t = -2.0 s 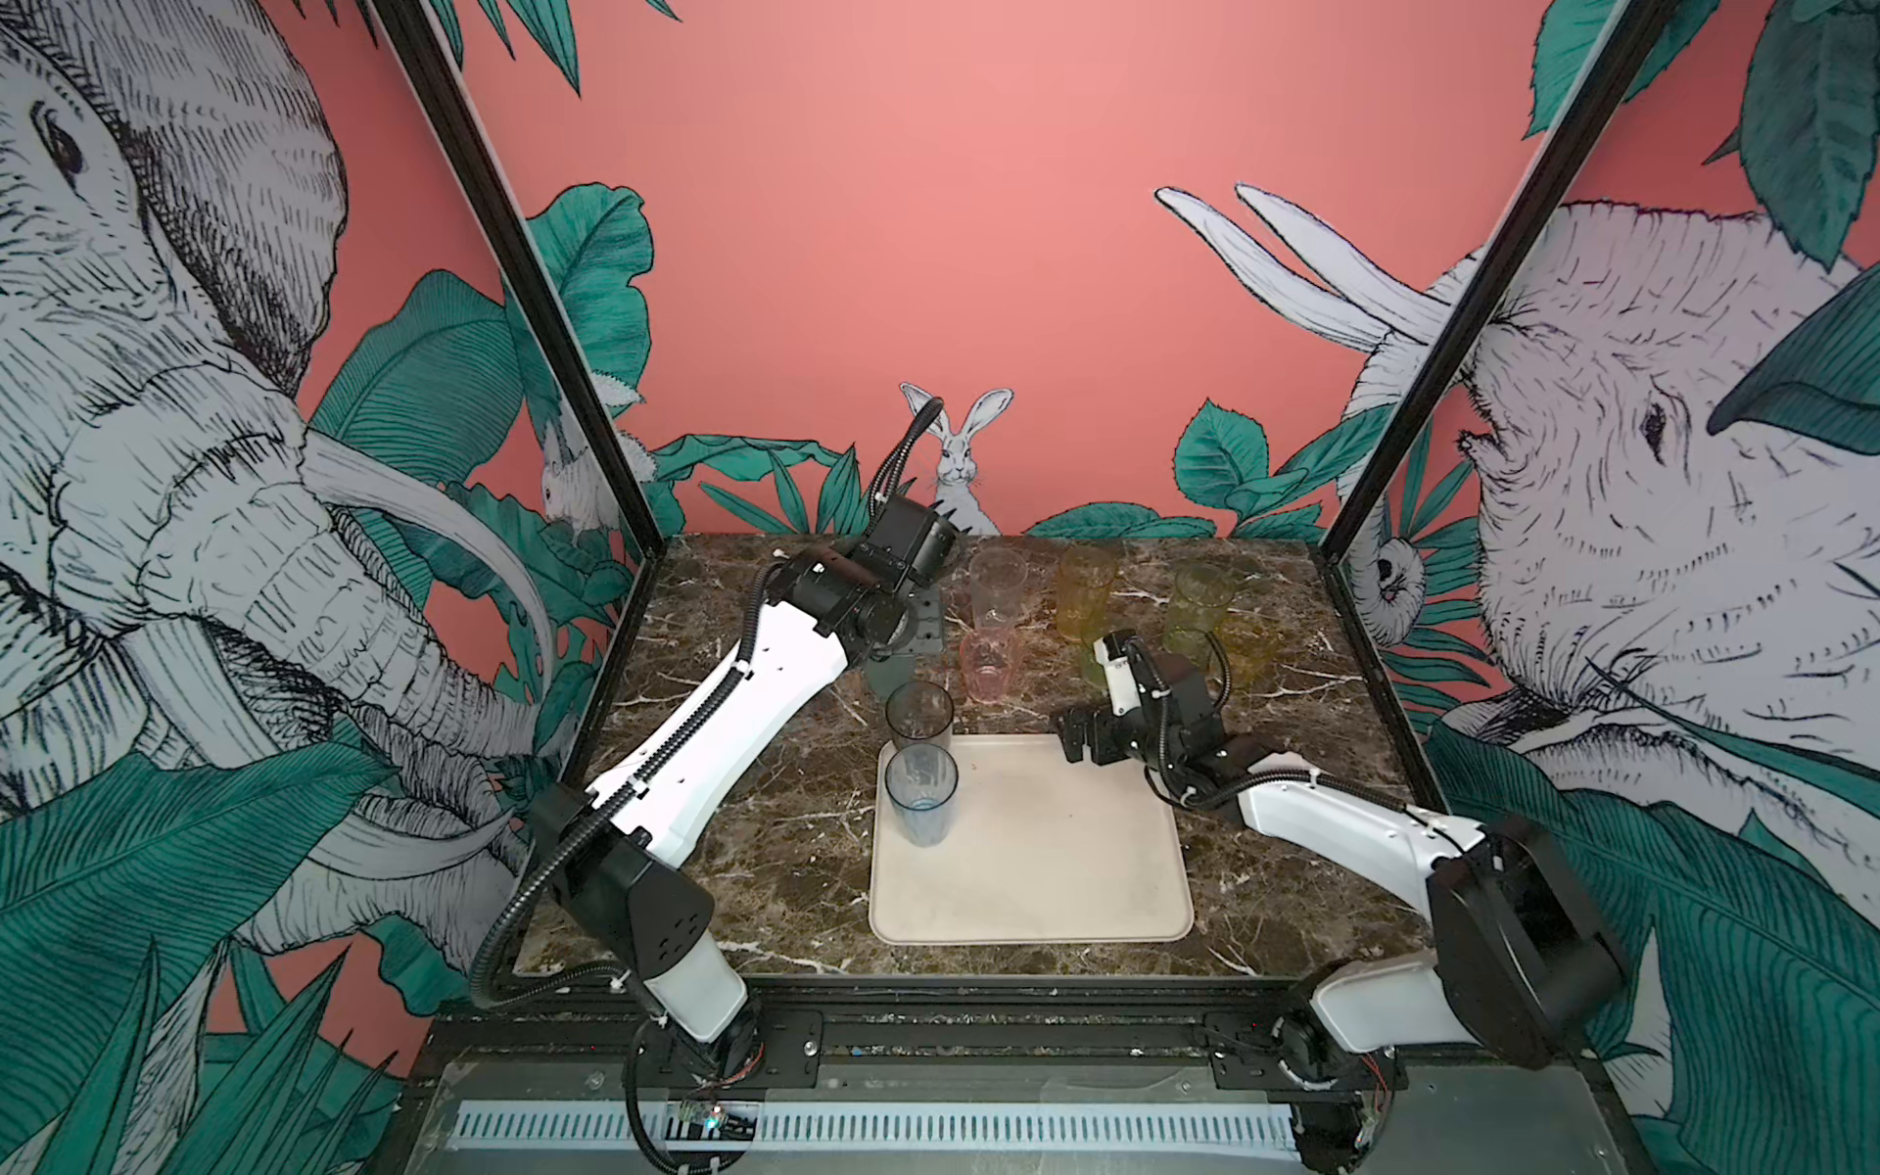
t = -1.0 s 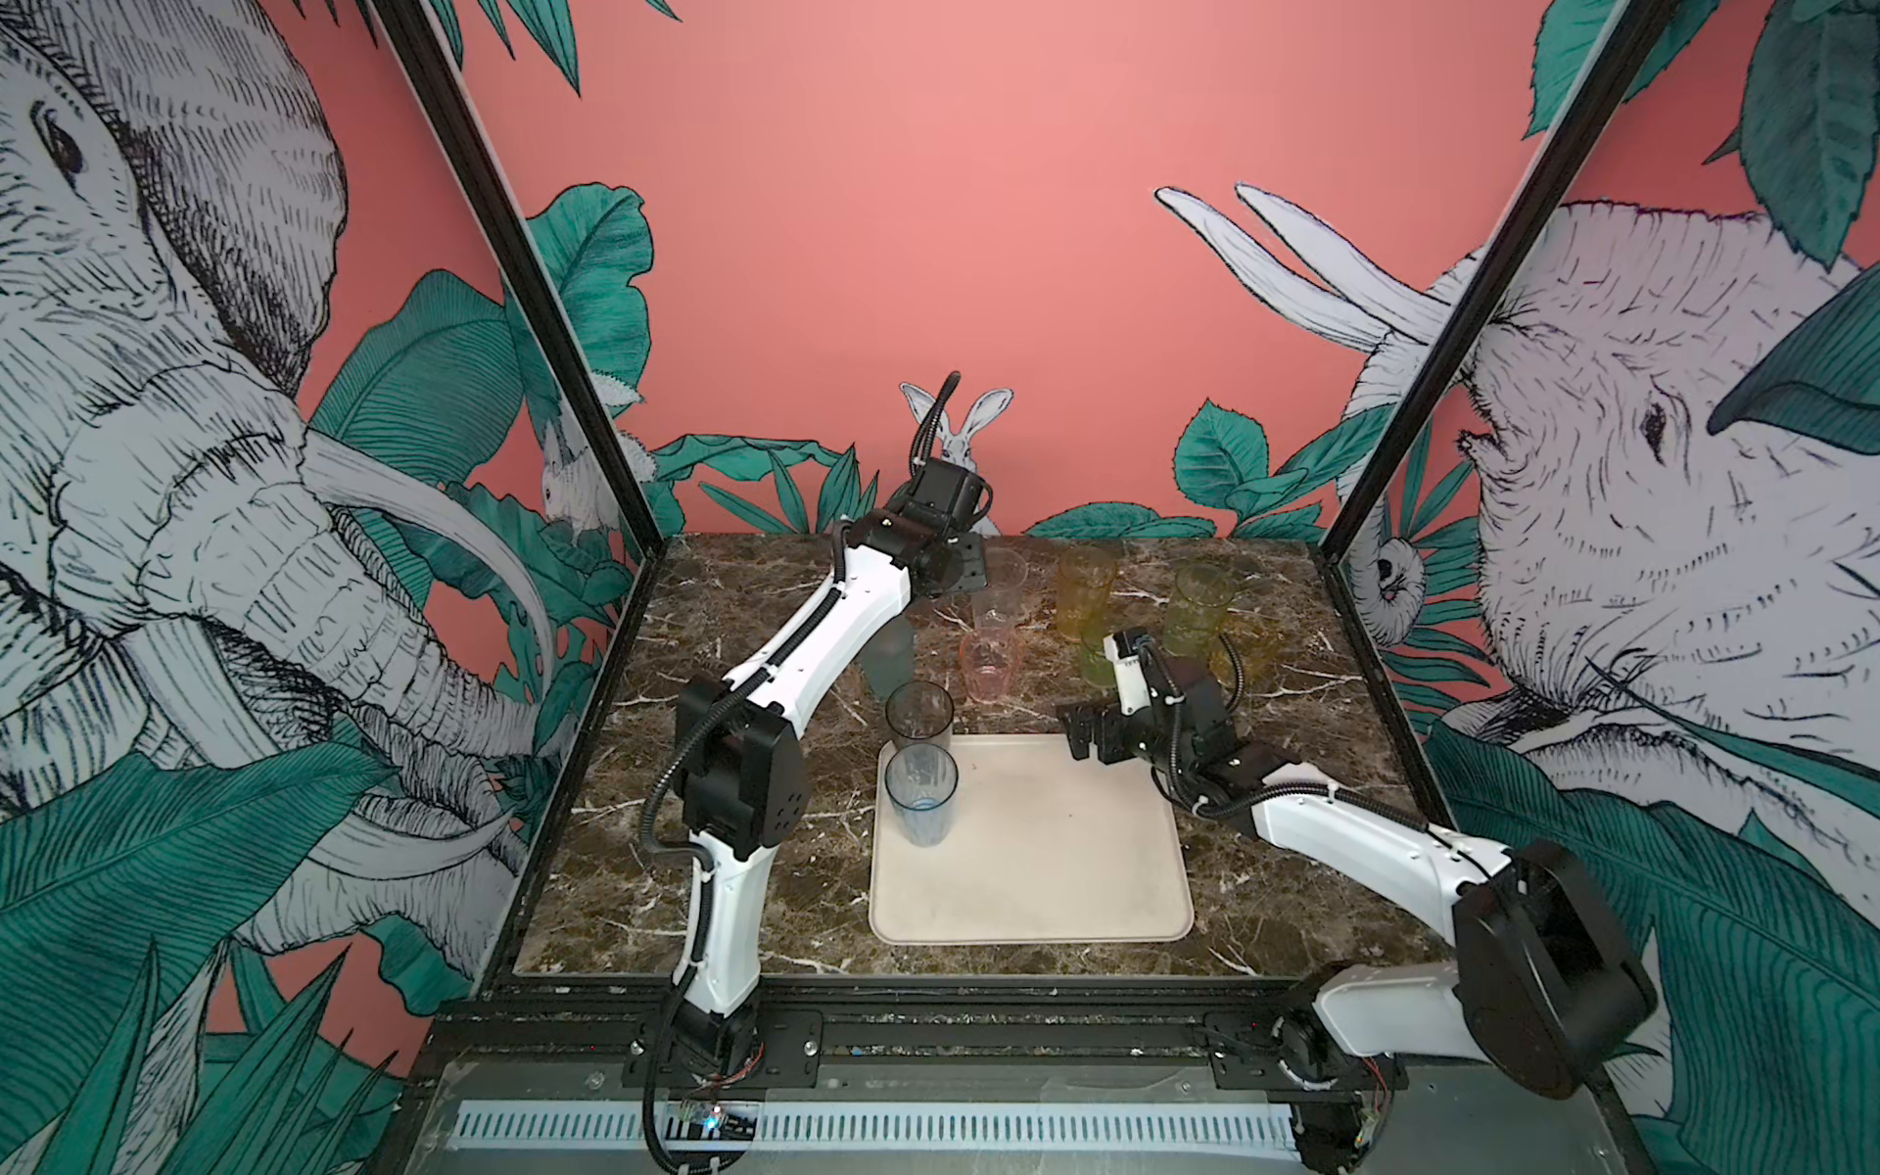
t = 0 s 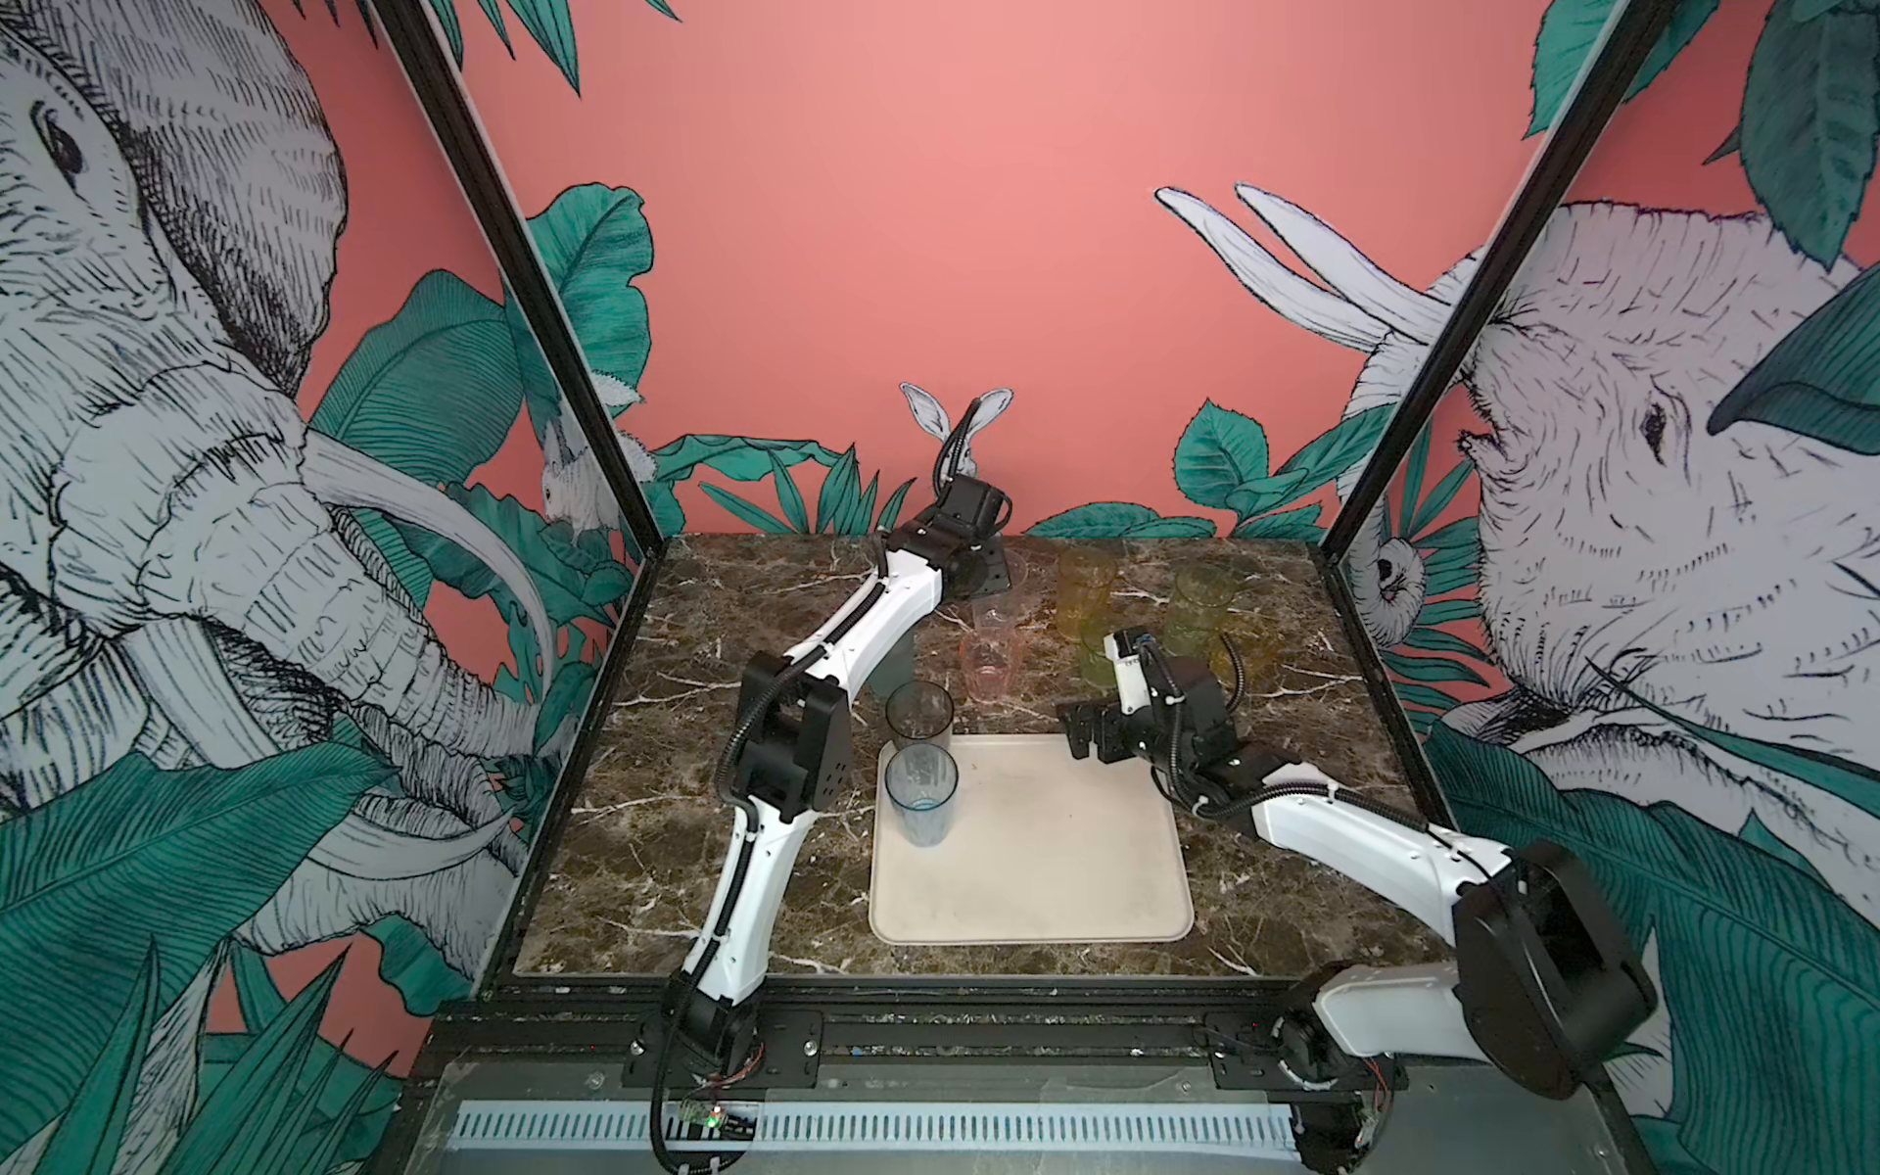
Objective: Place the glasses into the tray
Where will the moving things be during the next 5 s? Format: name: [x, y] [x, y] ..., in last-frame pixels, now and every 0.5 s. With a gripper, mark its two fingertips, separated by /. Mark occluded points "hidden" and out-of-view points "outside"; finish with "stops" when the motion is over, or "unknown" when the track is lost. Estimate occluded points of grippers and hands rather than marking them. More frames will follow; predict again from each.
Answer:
clear glass: [999, 582] [999, 582] [999, 582] [1005, 585] [1006, 583] [1000, 574] [1001, 582] [1009, 629] [1000, 688] [986, 748] [972, 808]
robot's left gripper: [964, 579]/[1001, 571] [964, 575]/[998, 565] [965, 582]/[989, 575] [972, 579]/[982, 576] [975, 579]/[979, 578] [967, 580]/[972, 578] [959, 578]/[964, 577] [969, 627]/[975, 627] [956, 675]/[962, 675] [947, 741]/[954, 742] [936, 801]/[943, 802]

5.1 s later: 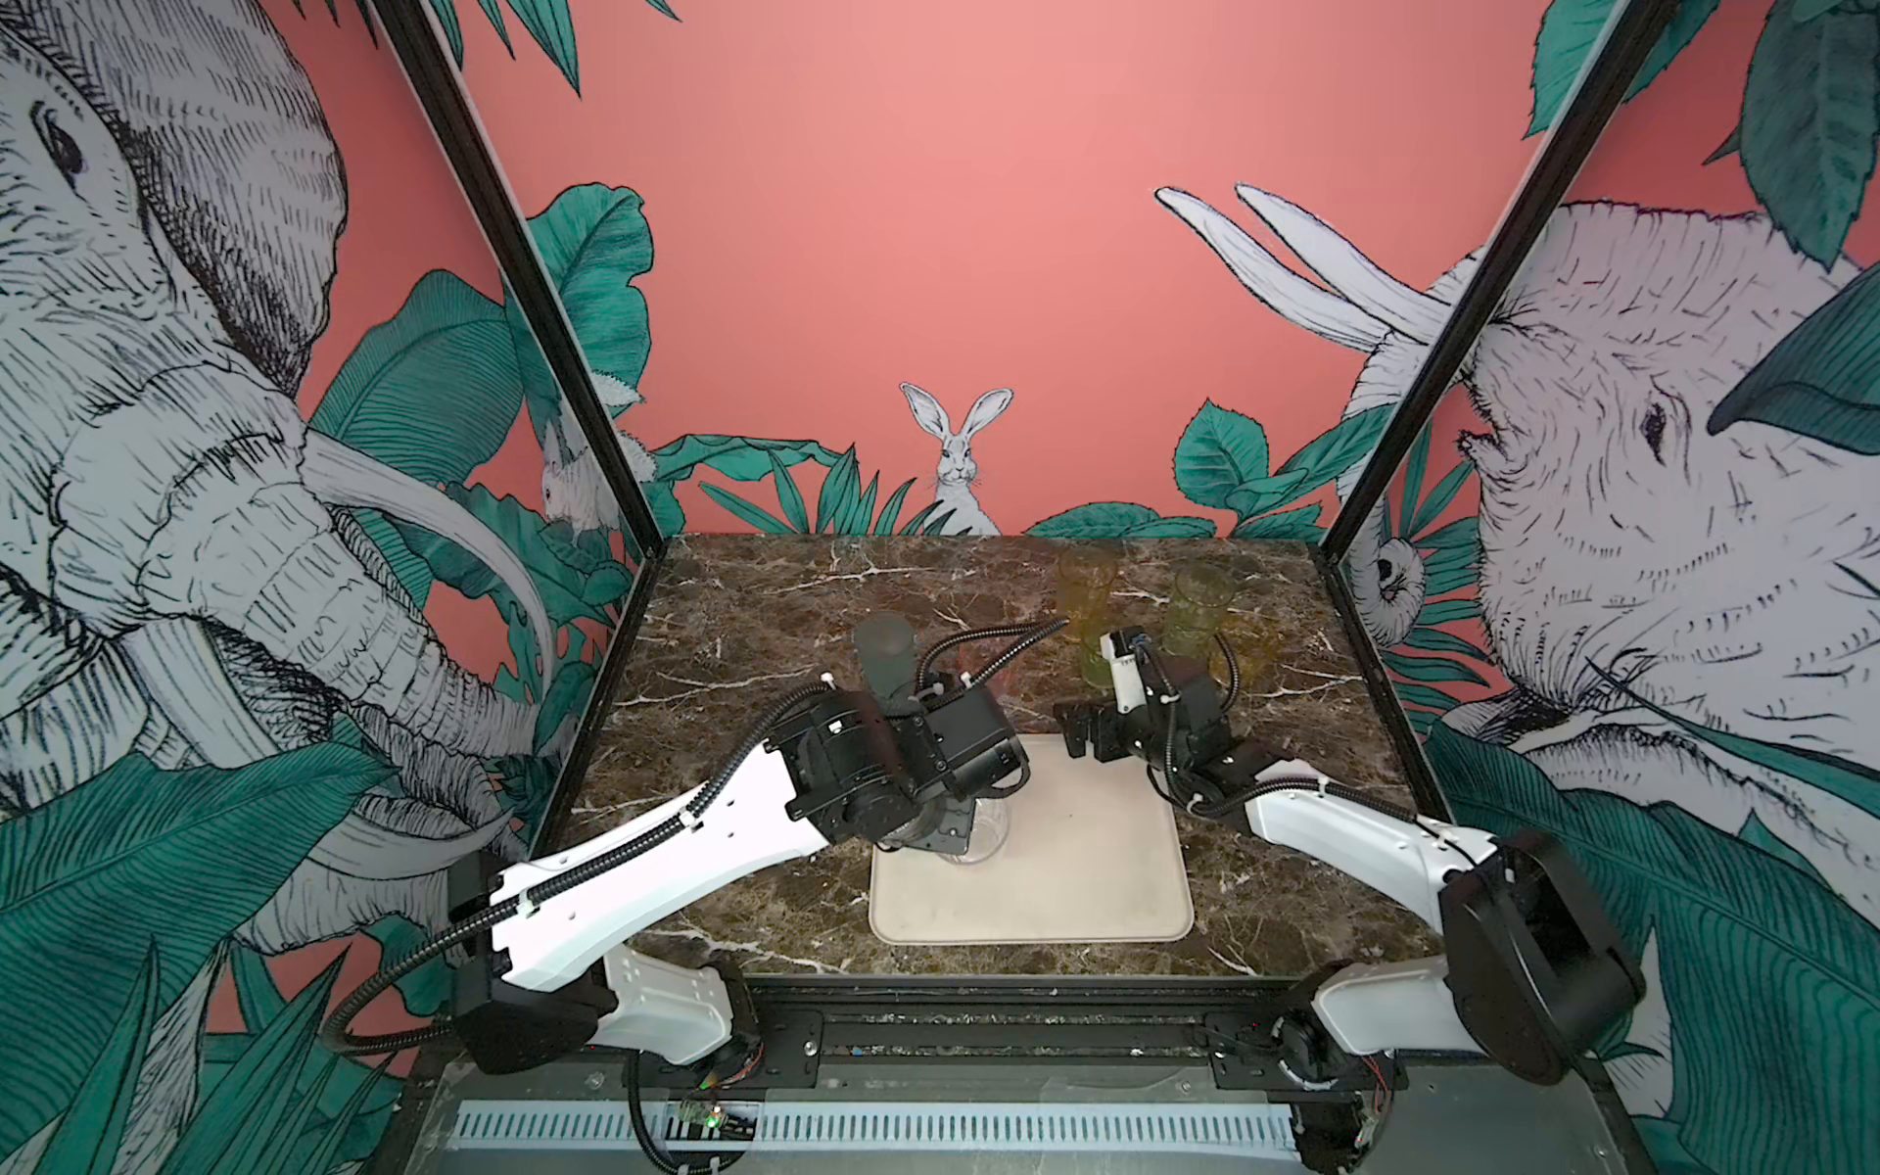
clear glass: [969, 820] [942, 847] [928, 856] stops
robot's left gripper: [927, 812]/[934, 813] [896, 844]/[903, 845] [880, 857]/[886, 857] [878, 861]/[884, 861] [877, 866]/[883, 866] [879, 866]/[885, 866] [872, 865]/[892, 866] [868, 830]/[904, 830] [825, 773]/[875, 772] [783, 726]/[853, 728] [771, 714]/[859, 724]
robot's right gripper: [1050, 707]/[1107, 695] [1050, 706]/[1108, 694] [1050, 706]/[1108, 695] [1050, 709]/[1107, 697] [1049, 711]/[1106, 699] [1049, 713]/[1106, 701] [1049, 714]/[1106, 702] [1049, 714]/[1106, 702] [1050, 713]/[1107, 701] [1067, 676]/[1129, 672] [1082, 624]/[1147, 625]

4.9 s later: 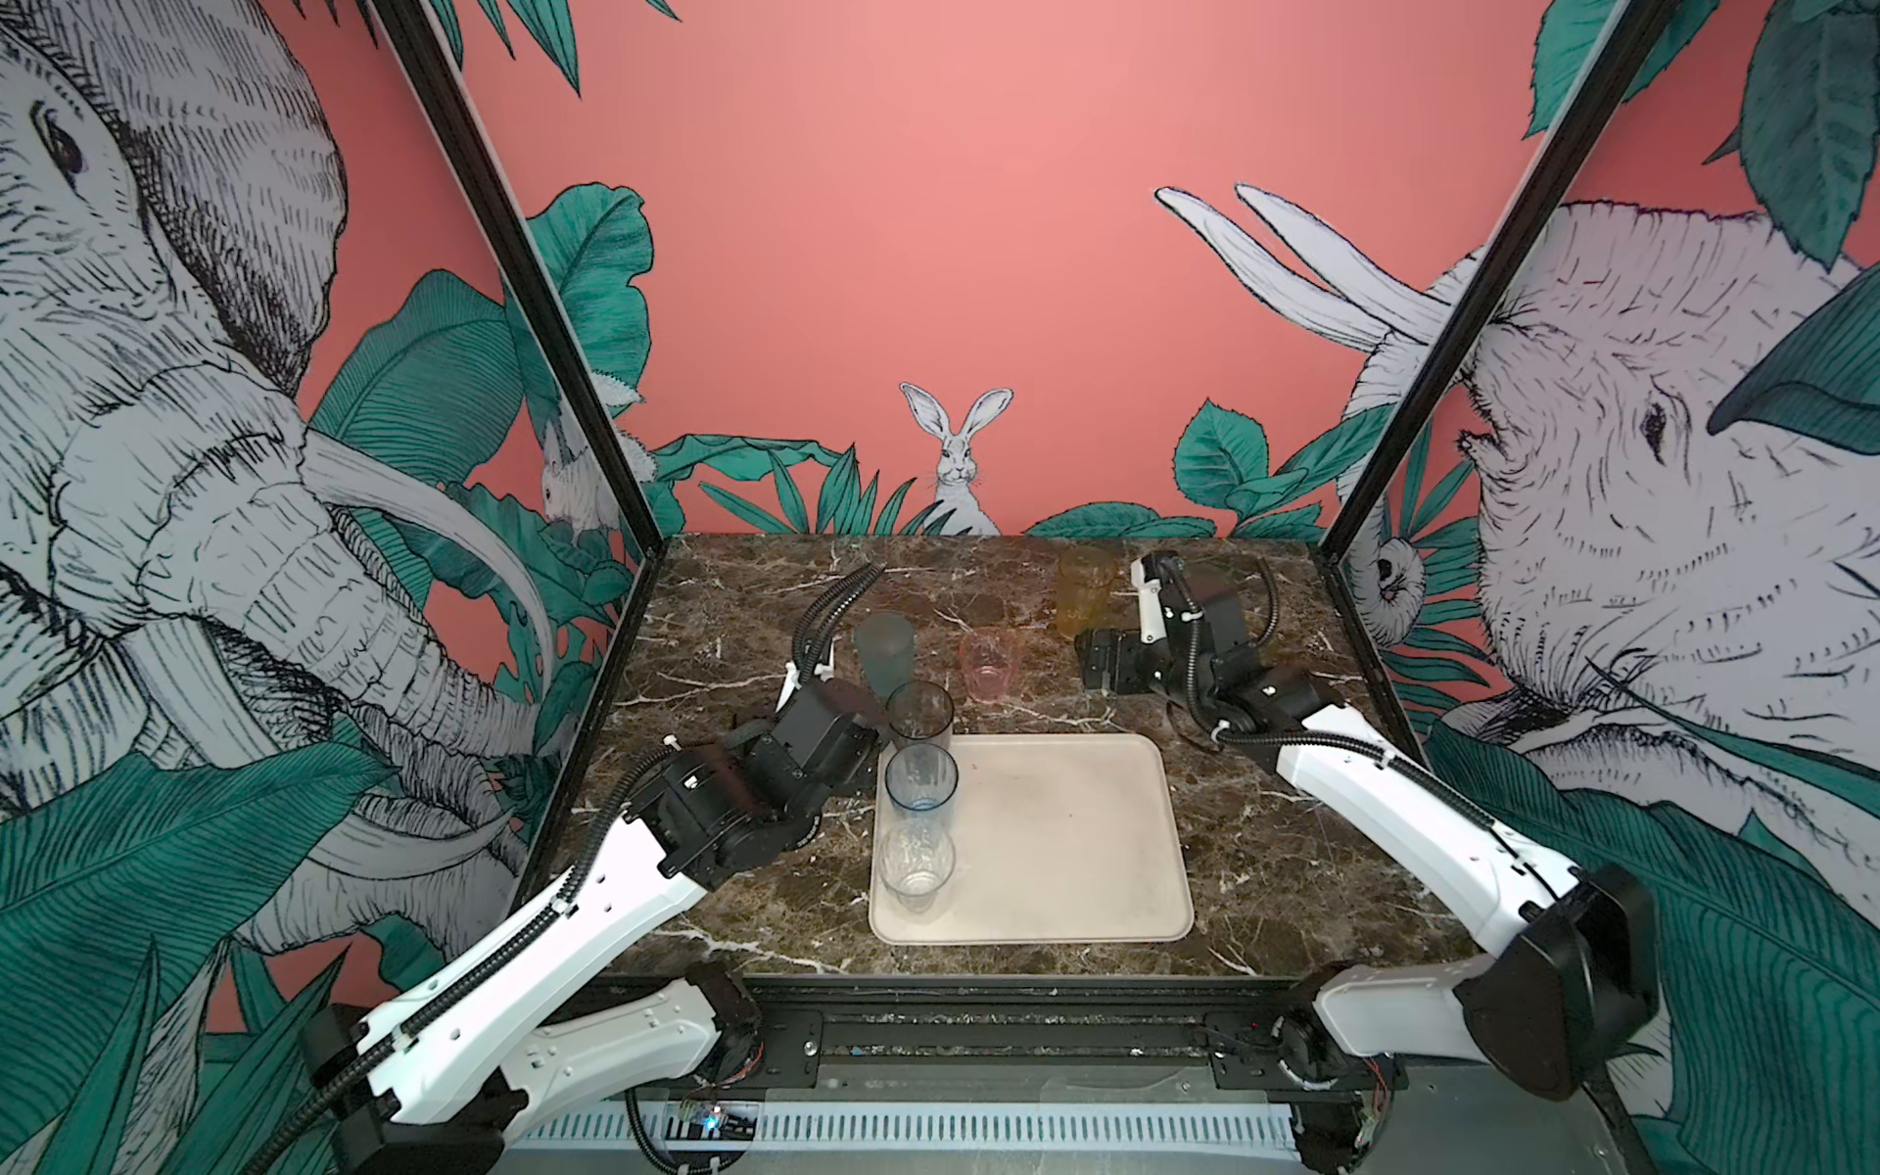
robot's right gripper: [1077, 638]/[1142, 638] [1105, 554]/[1171, 562] [1098, 537]/[1157, 547] [1085, 548]/[1137, 558] [1085, 564]/[1125, 572] [1085, 572]/[1110, 578] [1087, 573]/[1102, 577] [1090, 578]/[1095, 579] [1090, 573]/[1094, 573] [1103, 547]/[1107, 547] [1121, 559]/[1125, 559]

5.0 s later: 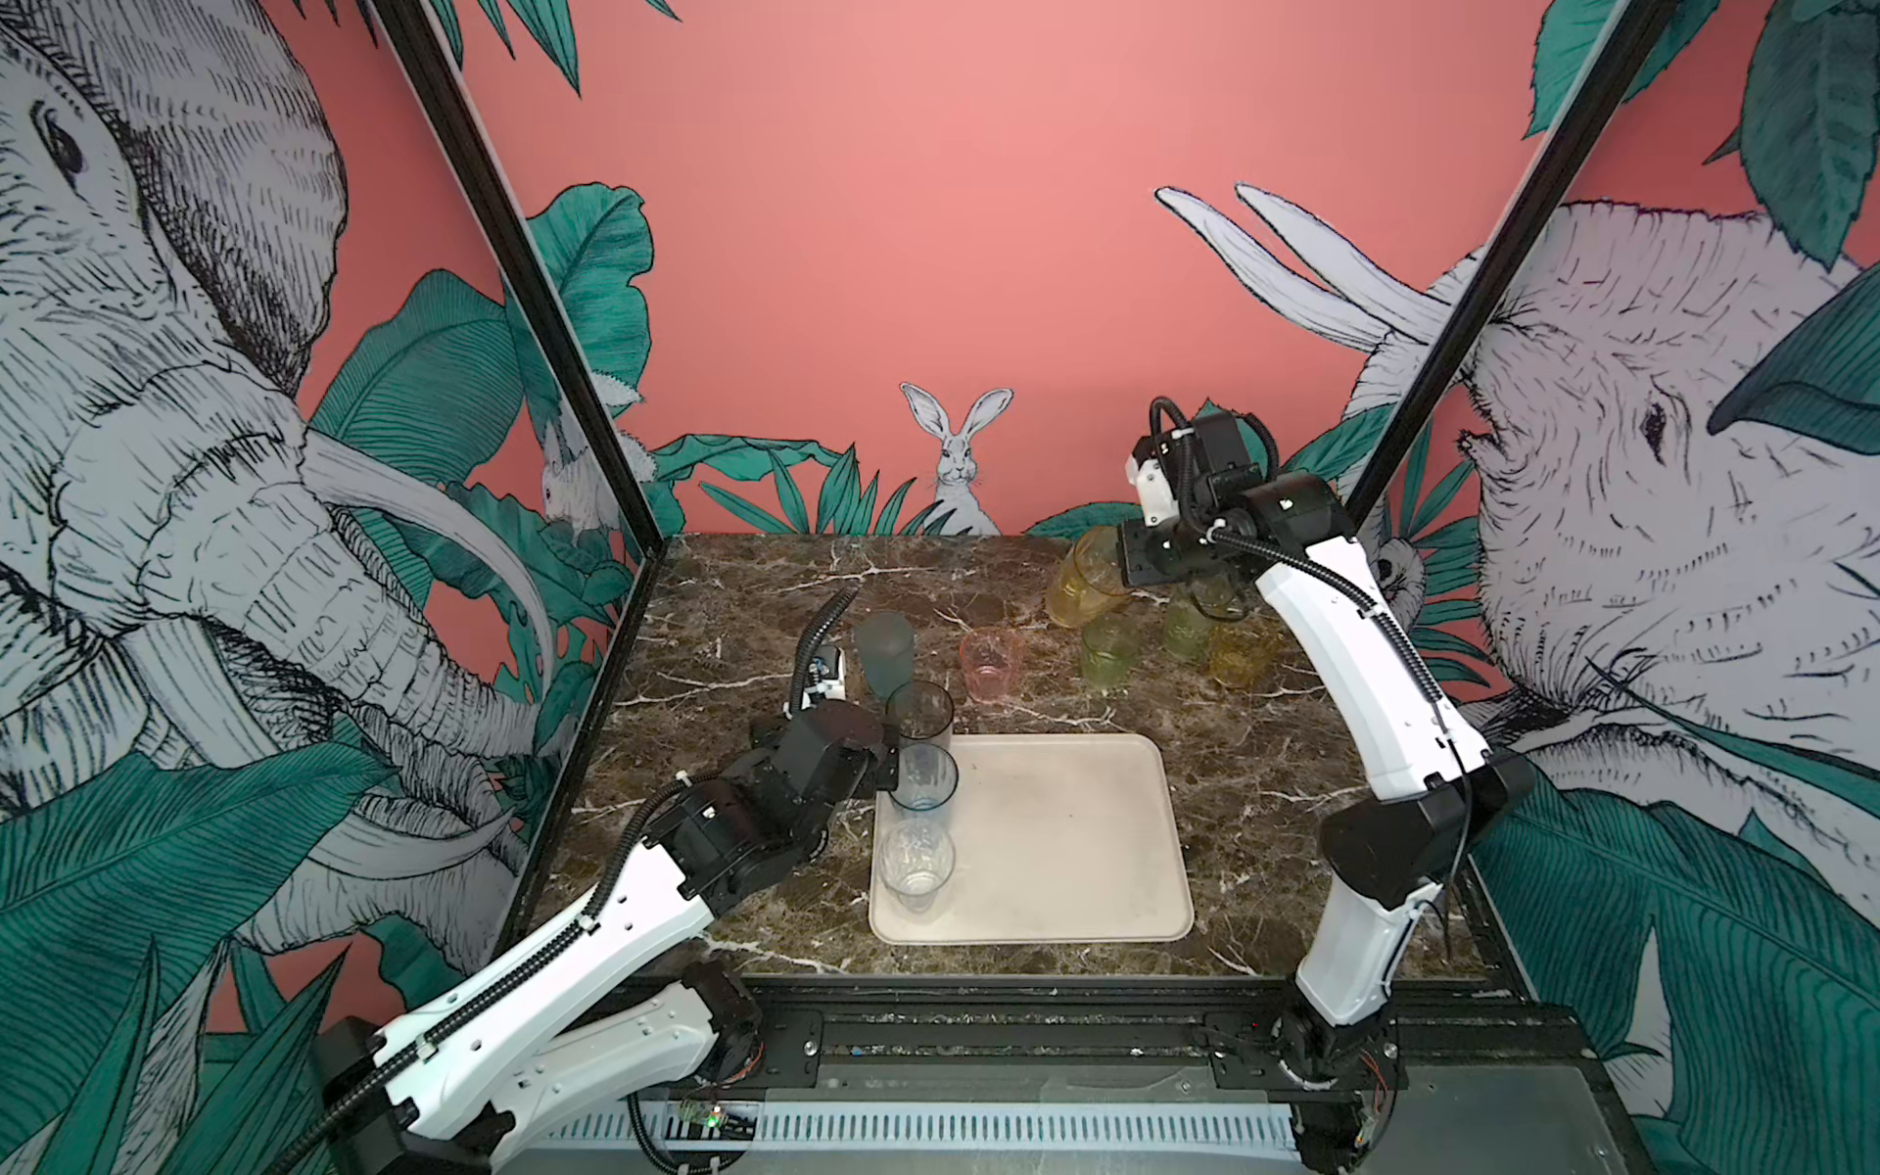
tall yellow glass: [1090, 579] [1104, 629] [1088, 685] [1064, 722] [1045, 735] stops
robot's left gripper: [797, 717]/[884, 722] [796, 715]/[883, 720] [791, 714]/[879, 717] [791, 714]/[879, 717] [784, 715]/[872, 717] [780, 722]/[869, 723] [776, 723]/[865, 724] [775, 725]/[864, 726] [773, 726]/[862, 726] stops
robot's right gripper: [1121, 559]/[1125, 559] [1136, 613]/[1140, 612] [1118, 673]/[1121, 673] [1084, 701]/[1087, 700] [1060, 715]/[1063, 714] [1054, 719]/[1057, 718] [1050, 713]/[1054, 712] [1050, 714]/[1053, 714] [1042, 716]/[1058, 712] [1023, 674]/[1053, 668] [976, 613]/[1006, 605]

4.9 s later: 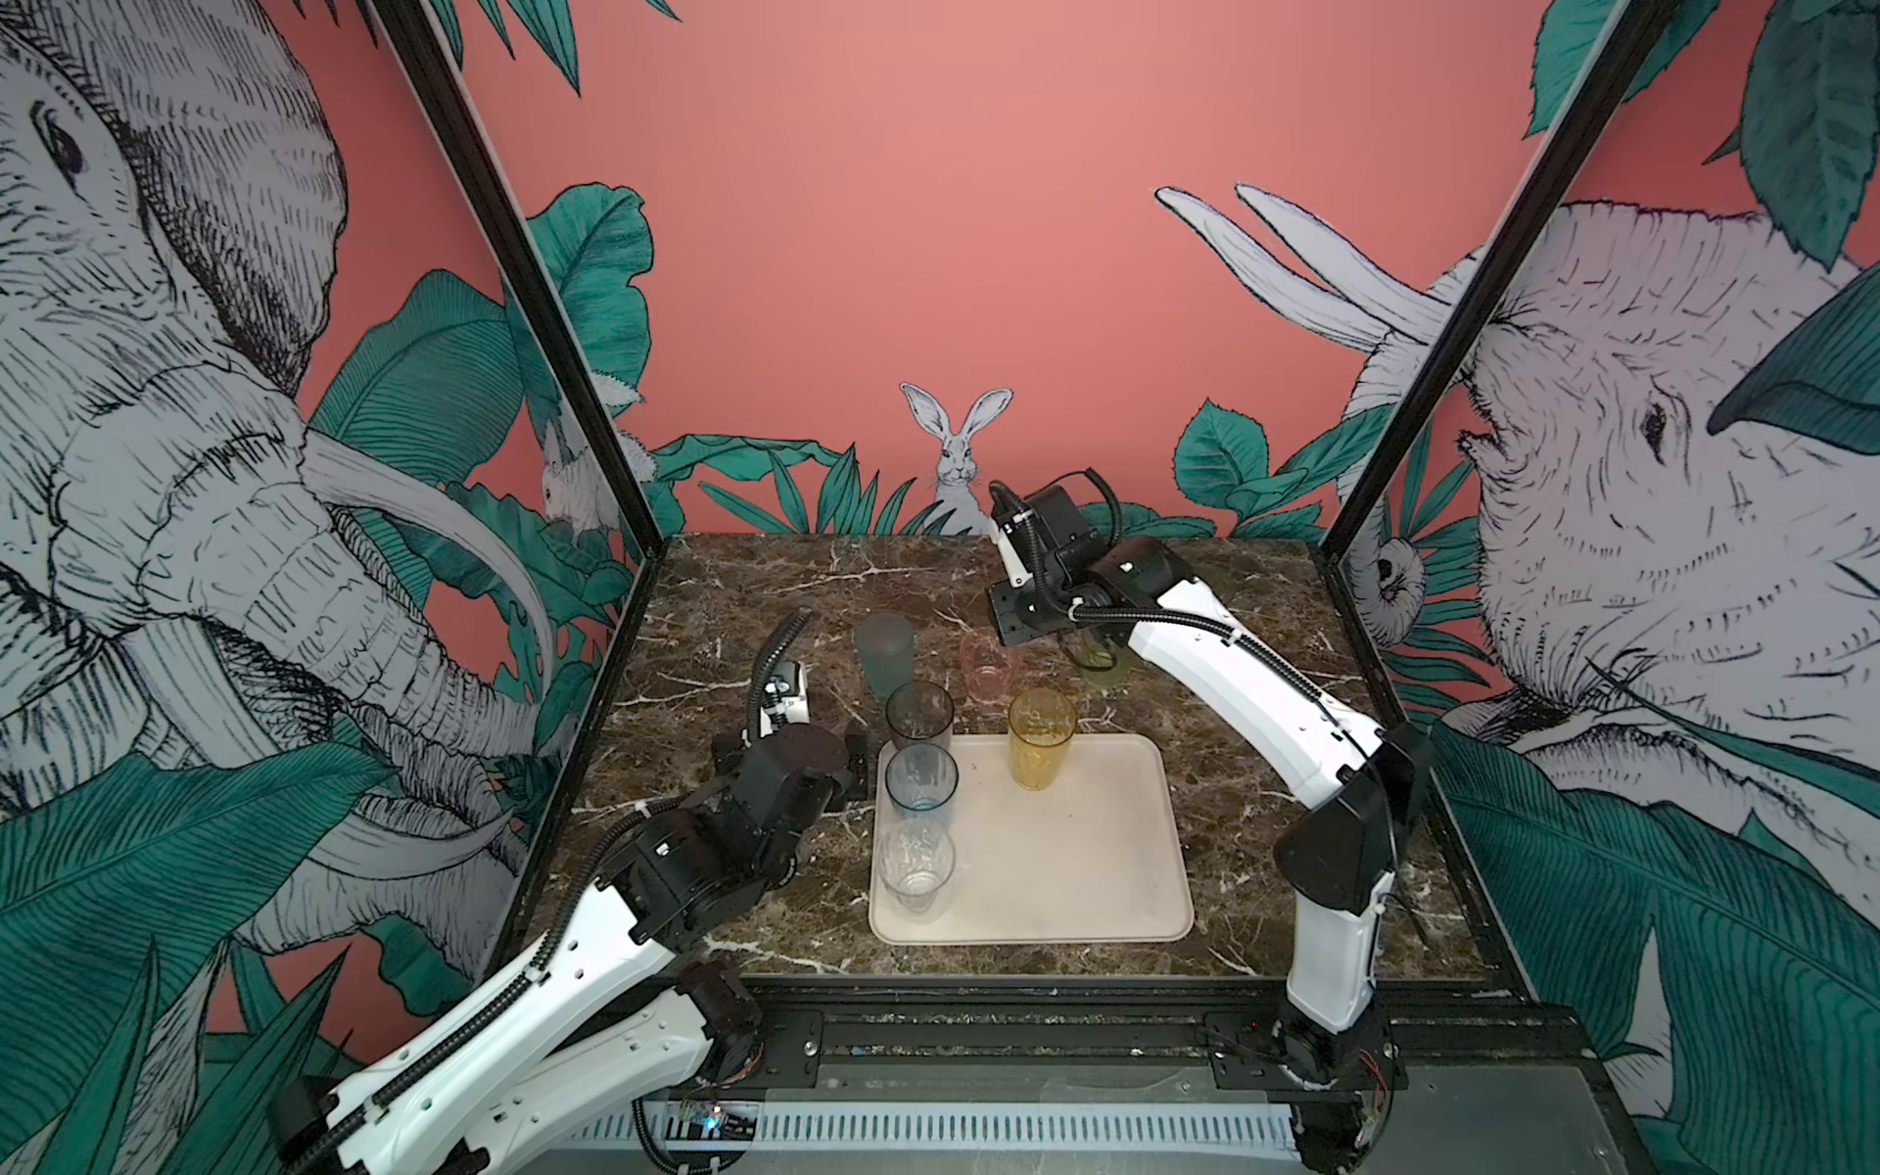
frosted teal glass: [887, 655] [887, 655] [887, 655] [887, 655] [887, 655] [885, 655] [878, 655] [873, 653] [873, 629] [884, 590] [930, 584]
robot's left gripper: [762, 727]/[852, 727] [739, 731]/[828, 724] [725, 739]/[816, 731] [724, 742]/[814, 734] [727, 744]/[817, 737] [722, 746]/[813, 738] [716, 750]/[806, 742] [710, 755]/[800, 745] [699, 764]/[790, 750] [703, 769]/[792, 754] [715, 765]/[803, 752]
robot's right gripper: [984, 613]/[1016, 606] [922, 618]/[952, 609] [887, 623]/[917, 615] [879, 631]/[911, 624] [877, 630]/[910, 624] [876, 630]/[899, 626] [883, 629]/[888, 628] [883, 630]/[885, 629] [886, 609]/[889, 609] [906, 566]/[909, 566] [957, 561]/[960, 561]

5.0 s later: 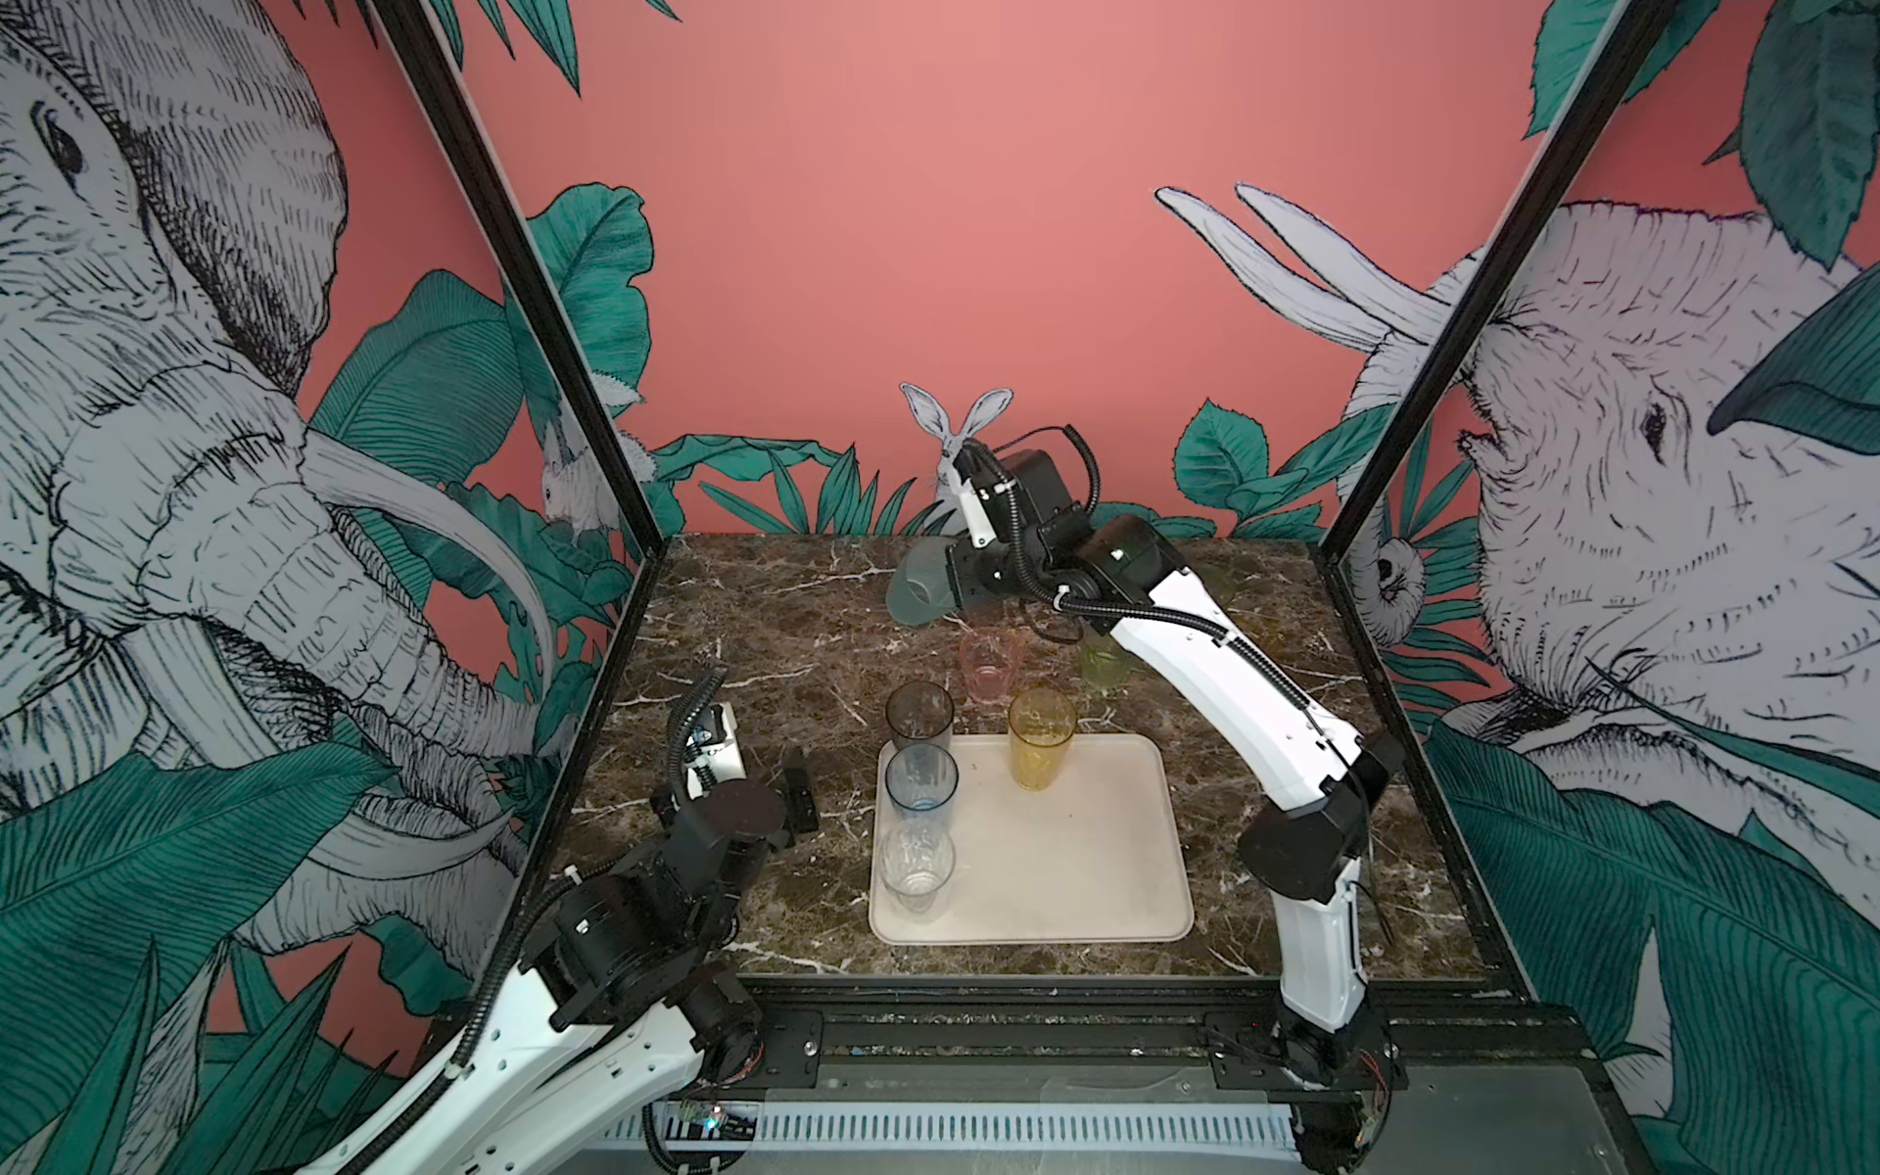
frosted teal glass: [925, 582] [994, 617] [1034, 661] [1045, 735] [1046, 776] [1042, 795] stops
robot's left gripper: [713, 766]/[802, 753] [736, 752]/[824, 741] [752, 744]/[839, 734] stops
robot's right gripper: [953, 560]/[956, 560] [1026, 596]/[1029, 595] [1068, 640]/[1071, 639] [1068, 716]/[1071, 715] [1066, 759]/[1068, 758] [1062, 785]/[1065, 784] [1051, 787]/[1053, 786] stops

